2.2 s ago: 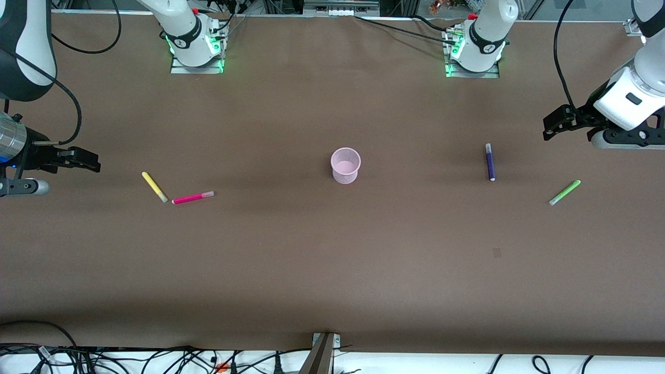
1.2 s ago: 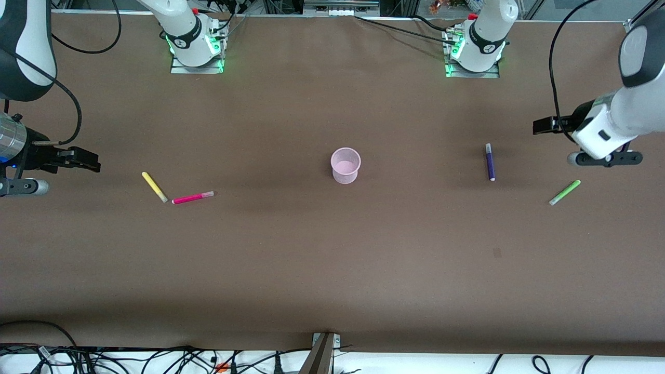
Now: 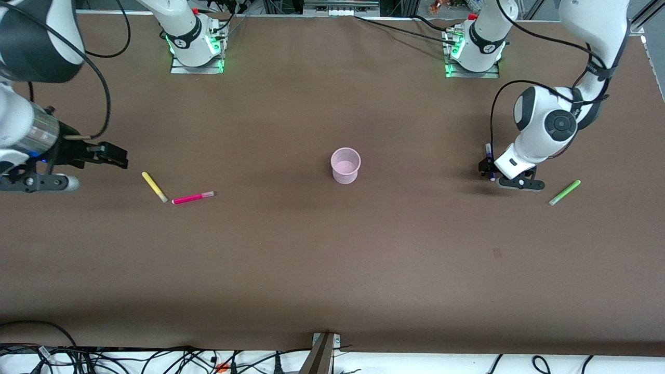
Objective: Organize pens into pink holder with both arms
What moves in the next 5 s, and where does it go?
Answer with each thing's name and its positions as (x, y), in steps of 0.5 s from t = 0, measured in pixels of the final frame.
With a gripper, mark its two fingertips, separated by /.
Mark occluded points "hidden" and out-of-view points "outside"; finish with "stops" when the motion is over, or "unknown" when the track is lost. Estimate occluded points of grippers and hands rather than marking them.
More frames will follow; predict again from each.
purple pen: (490, 162) (490, 162) (492, 162) hidden hidden hidden hidden (331, 165) hidden hidden hidden
pink pen: (193, 197) (193, 197) (193, 197) (193, 197) (193, 197) (193, 197) (193, 197) (193, 197) (193, 195) (193, 193) (226, 192)
robot's left gripper: (483, 173)/(510, 176) (482, 175)/(499, 177) (489, 176)/(494, 177) (493, 175)/(498, 175) (478, 169)/(484, 171) (401, 170)/(405, 175) (347, 174)/(350, 180) (319, 167)/(322, 173) (313, 157)/(321, 173) (325, 145)/(339, 174) (376, 129)/(391, 157)
robot's right gripper: (87, 165)/(126, 166) (139, 180)/(168, 191) (148, 184)/(174, 196) (141, 186)/(169, 198) (148, 186)/(175, 201) (166, 197)/(184, 216) (170, 195)/(186, 214) (178, 193)/(188, 209) (178, 193)/(186, 206) (182, 197)/(184, 201) (180, 191)/(183, 195)

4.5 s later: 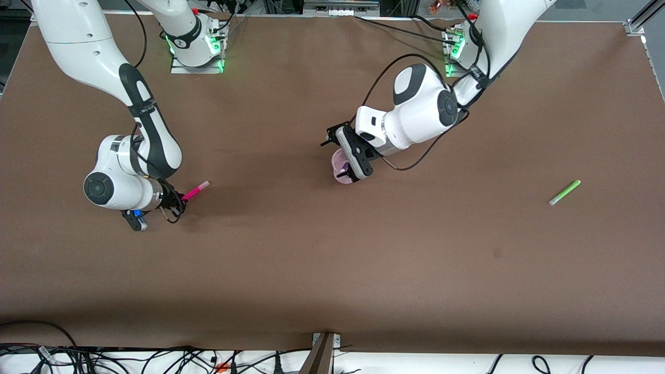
pink pen: (192, 193) (225, 192) (258, 190) (292, 189) (320, 183) (329, 168) (335, 163) (337, 162) stops
robot's left gripper: (325, 145)/(339, 174) (374, 129)/(390, 157) (451, 124)/(479, 144) (524, 158)/(568, 163) (564, 146)/(605, 145) (556, 132)/(597, 132) stops
robot's right gripper: (182, 197)/(184, 201) (180, 192)/(183, 196) (229, 187)/(232, 192) (284, 190)/(286, 195) (308, 184)/(310, 189) (319, 166)/(322, 171) (324, 162)/(327, 166) (327, 161)/(329, 165) (328, 160)/(331, 165) (310, 153)/(325, 174) (217, 147)/(243, 174)

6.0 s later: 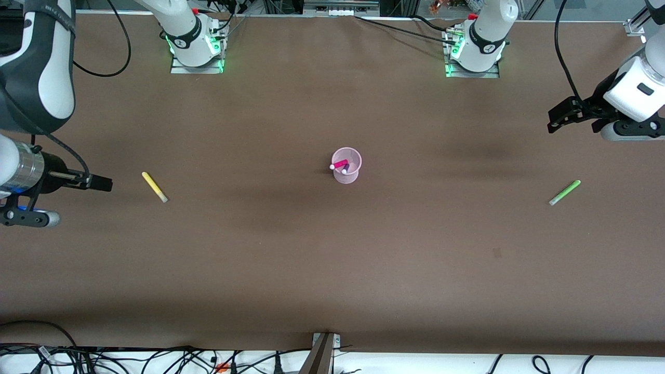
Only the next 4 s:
robot's right gripper: (69, 181)/(108, 187) (57, 191)/(96, 196) (52, 189)/(91, 193) (38, 188)/(75, 193) (45, 178)/(83, 182) stops

